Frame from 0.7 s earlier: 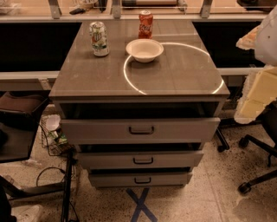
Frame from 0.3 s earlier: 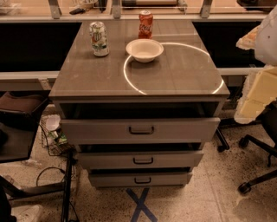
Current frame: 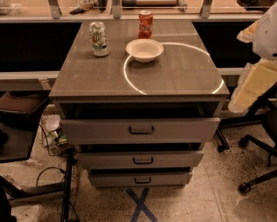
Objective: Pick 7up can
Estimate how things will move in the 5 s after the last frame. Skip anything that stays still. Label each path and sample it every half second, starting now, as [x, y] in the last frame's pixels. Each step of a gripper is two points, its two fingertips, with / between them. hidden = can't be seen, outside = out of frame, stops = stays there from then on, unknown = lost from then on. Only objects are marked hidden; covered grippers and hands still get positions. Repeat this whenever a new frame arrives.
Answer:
robot gripper: [233, 108]/[239, 37] [214, 90]/[236, 31] [195, 73]/[227, 23] [180, 63]/[216, 19] [174, 63]/[210, 21] [159, 65]/[193, 27] [141, 65]/[171, 32] [128, 64]/[156, 32] [117, 61]/[145, 30] [108, 55]/[135, 26] [100, 52]/[127, 23]

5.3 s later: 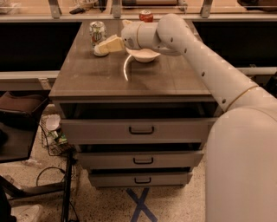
white and green 7up can: [99, 39] [99, 39] [99, 39] [99, 39] [98, 39] [96, 40] [94, 40] [92, 39] [89, 32] [89, 25] [89, 19]
robot gripper: [96, 50]/[123, 22] [92, 48]/[119, 22] [89, 47]/[116, 22] [86, 46]/[111, 23] [87, 42]/[104, 26] [88, 39]/[98, 28] [87, 39]/[97, 29] [85, 37]/[95, 27] [82, 31]/[92, 19] [81, 25]/[91, 13] [81, 20]/[91, 7]

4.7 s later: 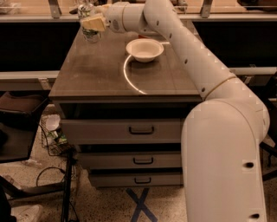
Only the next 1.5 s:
white and green 7up can: [89, 22] [89, 18] [89, 9] [89, 1]
robot gripper: [82, 23]/[92, 10] [81, 18]/[91, 5] [81, 9]/[91, 2] [80, 1]/[91, 0]

